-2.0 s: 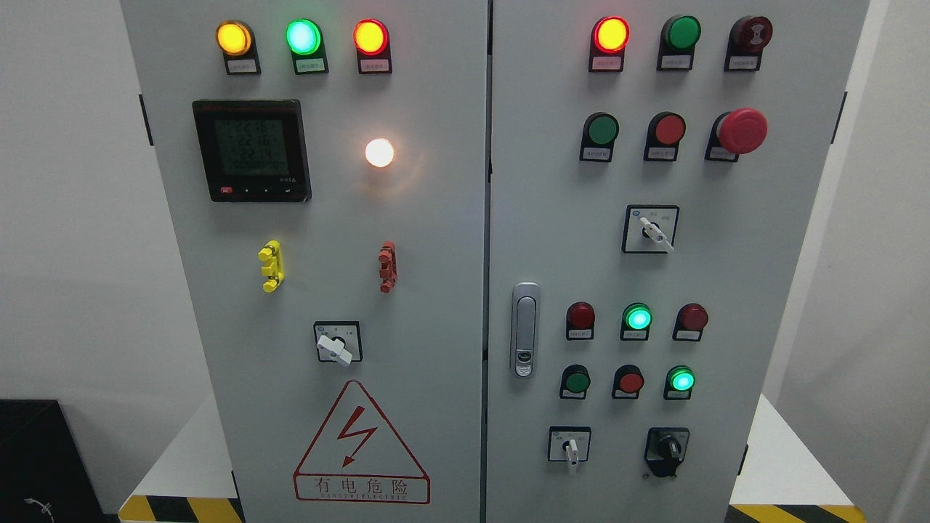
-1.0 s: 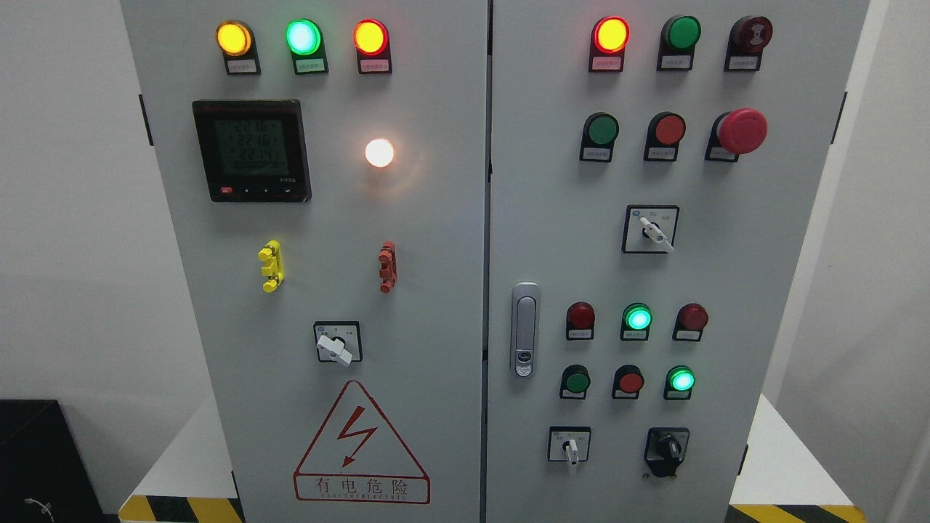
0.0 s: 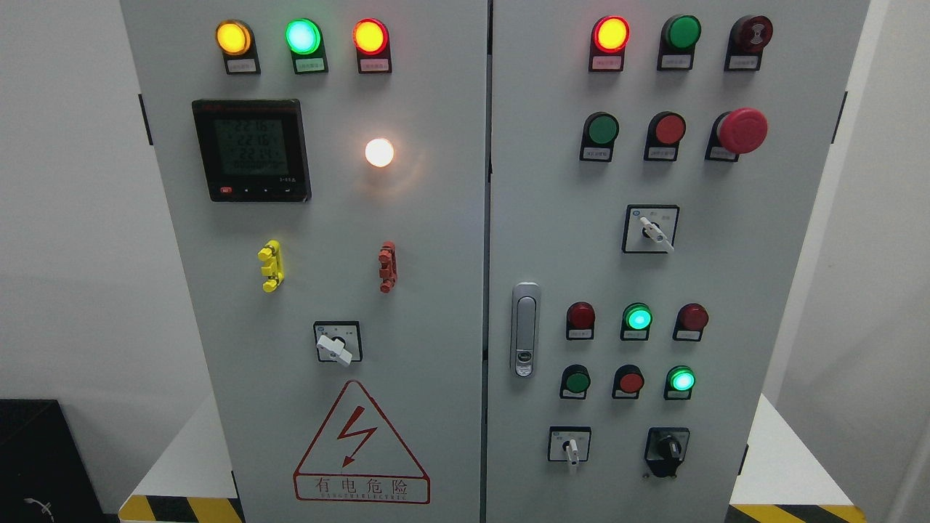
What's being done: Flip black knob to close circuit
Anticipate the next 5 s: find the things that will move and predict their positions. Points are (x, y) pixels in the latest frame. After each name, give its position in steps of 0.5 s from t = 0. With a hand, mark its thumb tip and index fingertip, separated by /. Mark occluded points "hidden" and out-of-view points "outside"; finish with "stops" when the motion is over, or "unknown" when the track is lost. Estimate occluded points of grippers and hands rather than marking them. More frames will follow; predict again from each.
robot hand: outside outside outside outside outside outside (647, 517)/(702, 510) (650, 487)/(709, 484) (656, 472)/(713, 469) (658, 466)/(716, 462) (656, 464)/(716, 459)

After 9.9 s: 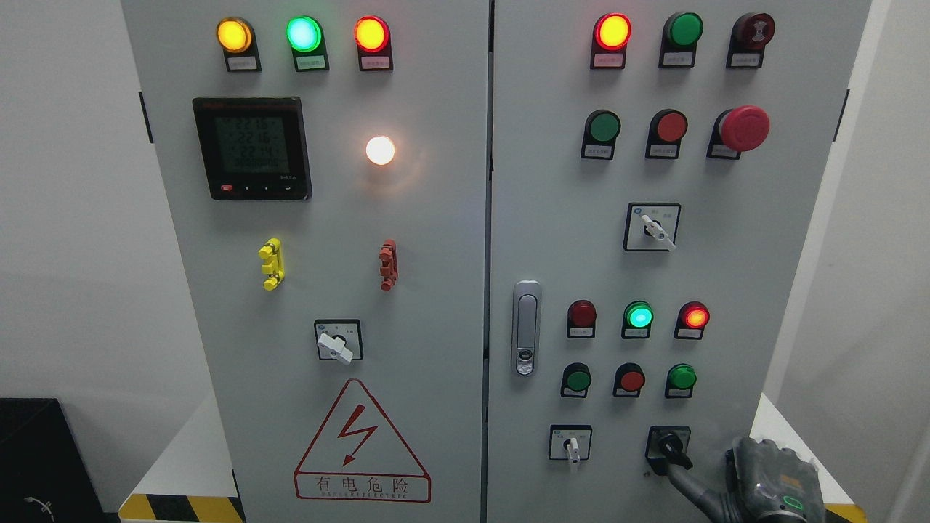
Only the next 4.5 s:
robot hand: (670, 466)/(729, 455) (663, 463)/(726, 453) (657, 459)/(722, 452) (652, 457)/(716, 451) (649, 464)/(707, 453) (647, 485)/(705, 472) (645, 508)/(705, 495) outside outside outside

